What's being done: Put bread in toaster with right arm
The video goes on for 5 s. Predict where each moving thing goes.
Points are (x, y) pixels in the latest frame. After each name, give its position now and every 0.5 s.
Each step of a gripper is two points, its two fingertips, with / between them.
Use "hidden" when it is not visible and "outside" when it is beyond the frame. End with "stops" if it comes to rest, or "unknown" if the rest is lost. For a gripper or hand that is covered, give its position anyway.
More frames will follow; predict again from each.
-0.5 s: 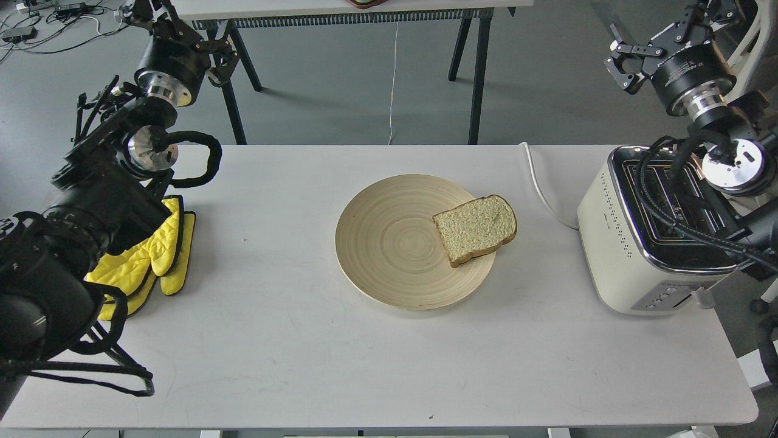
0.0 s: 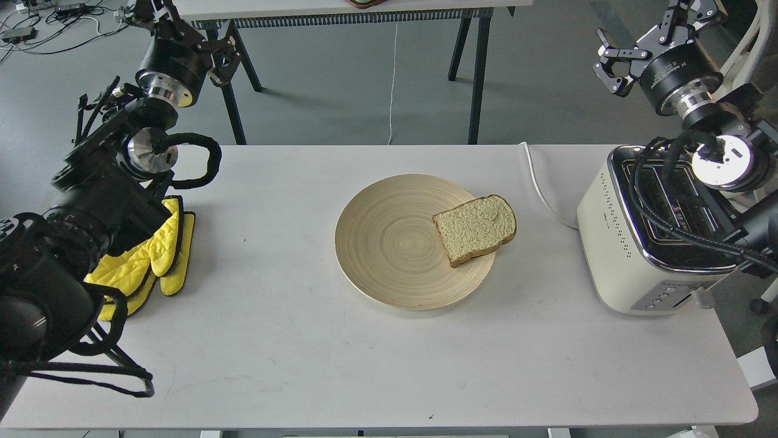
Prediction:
slice of bread: (475, 229) (475, 229) (475, 229) (475, 229) (475, 229) (472, 229) (467, 229) (512, 156) (627, 150) (711, 152) (684, 167)
right gripper: (599, 32)/(672, 2) (563, 88)/(613, 69) (527, 145)/(554, 136) (497, 195)/(507, 197) (494, 204)/(504, 207) (489, 214)/(498, 220) (490, 219)/(497, 225) (535, 139)/(542, 144) (653, 131)/(659, 137) (737, 131)/(743, 138) (709, 146)/(715, 154)

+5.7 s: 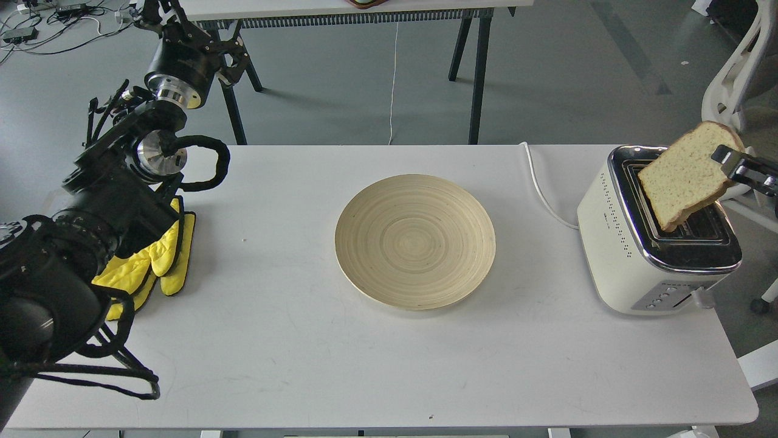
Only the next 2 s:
slice of bread: (690, 174) (678, 189) (665, 198) stops
right gripper: (714, 153)/(720, 161) (702, 161)/(708, 169) (694, 112)/(702, 114) (674, 27)/(707, 18) (631, 10)/(700, 0)

